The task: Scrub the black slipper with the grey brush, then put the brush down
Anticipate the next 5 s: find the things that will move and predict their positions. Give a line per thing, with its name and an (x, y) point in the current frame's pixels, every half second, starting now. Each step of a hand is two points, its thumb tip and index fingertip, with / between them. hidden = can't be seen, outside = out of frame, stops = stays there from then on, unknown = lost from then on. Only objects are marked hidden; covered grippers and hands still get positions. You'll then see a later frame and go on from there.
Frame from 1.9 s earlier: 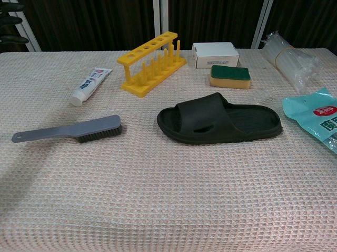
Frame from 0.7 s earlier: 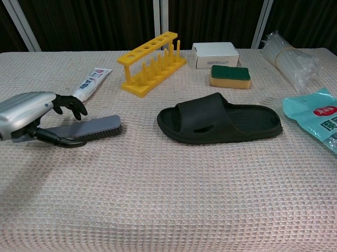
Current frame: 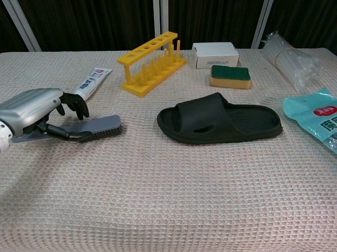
grey brush: (73, 130) (73, 130) (73, 130) (72, 130) (71, 126) (74, 116) (77, 108) (75, 95) (66, 68) (67, 59) (97, 64)
left robot hand: (92, 134)/(88, 116) (90, 137)/(88, 119) (89, 137)/(88, 120) (90, 135)/(87, 121) (86, 133)/(88, 118) (86, 125)/(89, 109) (88, 116)/(91, 101) (86, 101)/(88, 86) (75, 73)/(76, 58) (78, 63)/(80, 49) (110, 68)/(114, 56)
right robot hand: outside outside outside outside outside outside outside outside (336, 87)/(307, 63) (296, 117)/(260, 99) (294, 129)/(256, 115)

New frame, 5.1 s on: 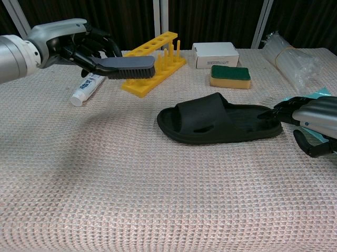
grey brush: (104, 66) (120, 74) (136, 85) (150, 94) (154, 96) (156, 94) (165, 111) (142, 89) (160, 111) (160, 97) (156, 98)
left robot hand: (118, 70)/(122, 57) (134, 78)/(137, 66) (148, 90)/(152, 77) (162, 100)/(164, 87) (166, 102)/(168, 88) (169, 99)/(169, 86) (172, 118)/(176, 104) (156, 94)/(155, 81) (169, 118)/(172, 104) (172, 103)/(173, 90) (168, 105)/(168, 90)
right robot hand: (295, 131)/(258, 117) (302, 134)/(265, 119) (292, 138)/(255, 124) (291, 139)/(254, 125) (292, 139)/(255, 125) (293, 139)/(255, 125) stops

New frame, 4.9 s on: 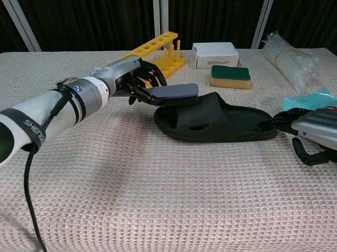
grey brush: (154, 94) (165, 114) (151, 91) (133, 82) (83, 93) (71, 112) (62, 124) (60, 127) (62, 127) (63, 129) (63, 130)
left robot hand: (166, 100)/(166, 86) (173, 122)/(176, 107) (164, 96)/(163, 82) (146, 86)/(145, 73) (94, 102)/(98, 86) (82, 121)/(88, 106) (76, 133)/(80, 117) (76, 131)/(82, 116) (75, 127)/(88, 113) (72, 129)/(89, 107) (63, 113)/(79, 82)
right robot hand: (295, 138)/(258, 125) (294, 139)/(258, 125) (295, 139)/(259, 126) (299, 134)/(261, 119) (308, 109)/(272, 88) (326, 68)/(300, 43) (336, 44)/(316, 17) (336, 45)/(314, 18) outside outside outside

